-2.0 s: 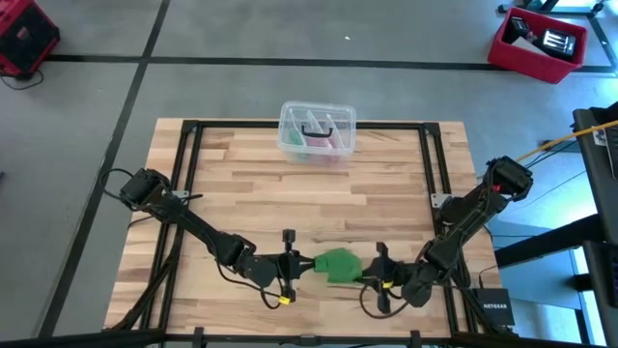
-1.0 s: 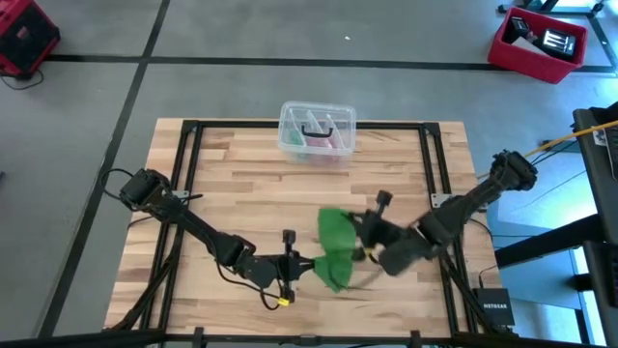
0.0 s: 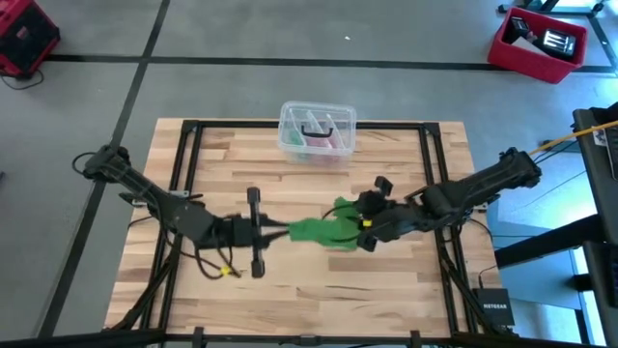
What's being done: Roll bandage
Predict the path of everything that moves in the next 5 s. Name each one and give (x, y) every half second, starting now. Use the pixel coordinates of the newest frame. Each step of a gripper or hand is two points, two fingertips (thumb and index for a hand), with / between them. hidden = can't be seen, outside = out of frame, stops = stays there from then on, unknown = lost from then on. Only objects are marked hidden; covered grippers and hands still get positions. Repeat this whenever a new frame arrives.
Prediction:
green bandage: (329, 228) (318, 234) (318, 235) (317, 243) (315, 252) stops
robot's left gripper: (298, 230)/(298, 230) (298, 229)/(298, 230) (299, 230)/(299, 230) (298, 242)/(298, 242) (297, 246)/(297, 246) (292, 257)/(292, 257) (290, 258)/(289, 259) (297, 245)/(297, 245) (293, 252)/(293, 252) stops
robot's right gripper: (348, 216)/(352, 204) (361, 242)/(363, 223) (363, 258)/(367, 237) (326, 263)/(328, 240) (331, 248)/(331, 247) (344, 246)/(344, 246) (343, 247)/(343, 246) (328, 262)/(328, 254) (346, 264)/(347, 240) (332, 267)/(333, 247) (323, 260)/(323, 250)

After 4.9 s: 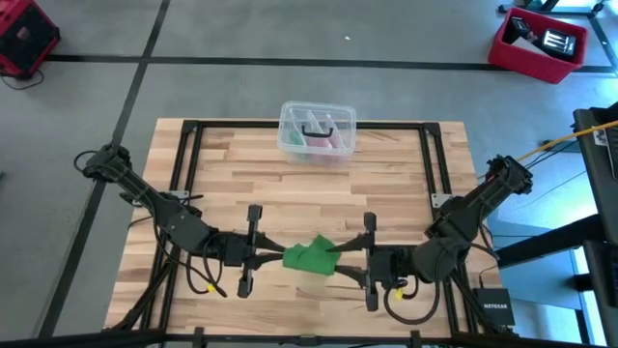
robot's left gripper: (294, 253)/(294, 253) (291, 239)/(291, 243) (293, 234)/(293, 249) (309, 237)/(308, 251) (311, 237)/(311, 239) (294, 224)/(294, 224) (295, 233)/(295, 233) (288, 238)/(288, 251) (283, 240)/(284, 254) (287, 243)/(287, 256) (290, 248)/(290, 254)
robot's right gripper: (324, 264)/(324, 248) (326, 250)/(326, 249) (334, 251)/(334, 249) (334, 251)/(334, 249) (332, 250)/(332, 249) (332, 249)/(332, 248) (332, 251)/(332, 250) (332, 250)/(332, 249) (331, 256)/(331, 254) (322, 252)/(322, 251) (314, 256)/(314, 252)

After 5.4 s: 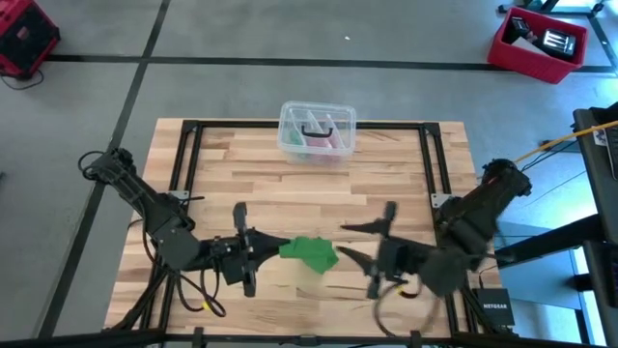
green bandage: (311, 252) (309, 240) (305, 238) (303, 242) (304, 239) (304, 239) (305, 236) (310, 236) (317, 238) (325, 243) (331, 254)
robot's left gripper: (290, 244)/(290, 244) (285, 221)/(286, 223) (290, 228)/(290, 230) (288, 233)/(288, 234) (288, 232)/(288, 234) (288, 232)/(288, 234) (288, 232)/(288, 233) (283, 212)/(283, 214) (287, 175)/(288, 176) (299, 186)/(299, 187) (303, 203)/(303, 203)
robot's right gripper: (336, 249)/(340, 230) (353, 250)/(359, 233) (327, 253)/(332, 237) (309, 255)/(310, 238) (305, 255)/(305, 237) (302, 251)/(302, 237) (302, 245)/(302, 244) (310, 265)/(310, 265) (317, 289)/(317, 288) (327, 302)/(327, 302) (332, 297)/(332, 296)

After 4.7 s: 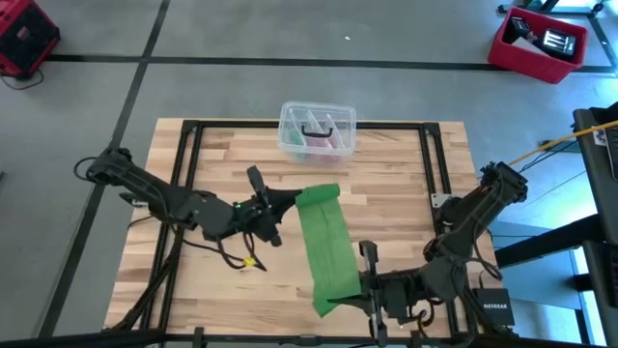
green bandage: (328, 247) (333, 258) (330, 253) (326, 214) (321, 215) (325, 225) (330, 235) (333, 244) (330, 262) (325, 268) (323, 250)
robot's left gripper: (302, 190)/(302, 190) (306, 214)/(306, 214) (312, 238)/(312, 238) (311, 249)/(311, 249) (314, 269)/(314, 270) (316, 267)/(316, 268) (321, 274)/(321, 275) (321, 274)/(321, 276) (319, 272)/(319, 273) (319, 270)/(319, 272) (309, 242)/(309, 243)
robot's right gripper: (328, 301)/(328, 301) (336, 286)/(336, 286) (329, 234)/(329, 234) (325, 169)/(325, 169) (305, 148)/(305, 148) (306, 179)/(309, 175) (309, 206)/(313, 192) (320, 226)/(324, 214) (323, 218)/(329, 207) (342, 215)/(346, 204) (364, 233)/(365, 212)

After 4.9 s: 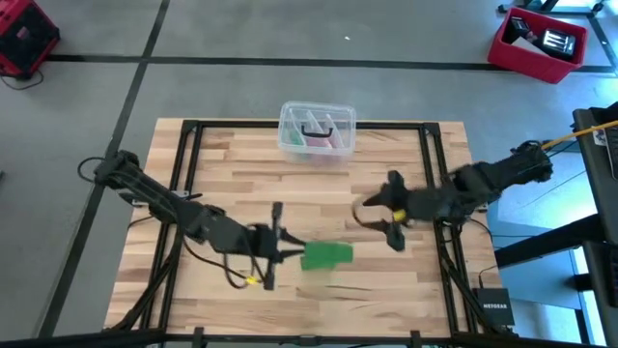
green bandage: (325, 254) (316, 234) (316, 234) (316, 236) (314, 218) (314, 220) (311, 220) (309, 214) (310, 223) stops
robot's left gripper: (313, 251)/(313, 252) (296, 226)/(296, 228) (297, 225)/(297, 227) (297, 225)/(297, 227) (285, 198)/(285, 199) (291, 188)/(292, 189) (290, 203)/(290, 205) (292, 206)/(292, 208) (292, 217)/(292, 219) stops
robot's right gripper: (361, 225)/(363, 206) (350, 247)/(353, 228) (329, 253)/(331, 234) (319, 245)/(319, 241) (326, 259)/(326, 259) (322, 264)/(322, 262) (326, 263)/(327, 246) (330, 245)/(333, 226) (332, 236)/(336, 217) (314, 243)/(316, 224) (305, 242)/(306, 223)

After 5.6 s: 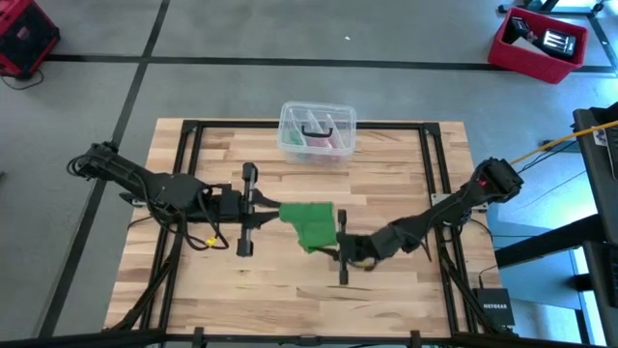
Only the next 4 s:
green bandage: (312, 223) (316, 224) (325, 244) (333, 251) (329, 229) (328, 234) (326, 238) (326, 243) (328, 249)
human hand: outside outside outside (54, 308)/(47, 322) (98, 281)/(88, 293) (81, 228)/(80, 236) (64, 174)/(72, 179) (54, 142)/(67, 145) outside
robot's left gripper: (292, 210)/(292, 212) (293, 185)/(294, 186) (299, 192)/(299, 193) (309, 210)/(309, 211) (311, 238)/(311, 239) (308, 253)/(308, 255) (306, 262)/(306, 263) (313, 275)/(312, 276) (314, 272)/(314, 273)
robot's right gripper: (308, 246)/(308, 246) (315, 275)/(315, 275) (324, 292)/(324, 292) (327, 281)/(327, 280) (316, 215)/(316, 214) (304, 176)/(304, 176) (306, 178)/(306, 178) (312, 204)/(313, 204) (311, 231)/(314, 226)

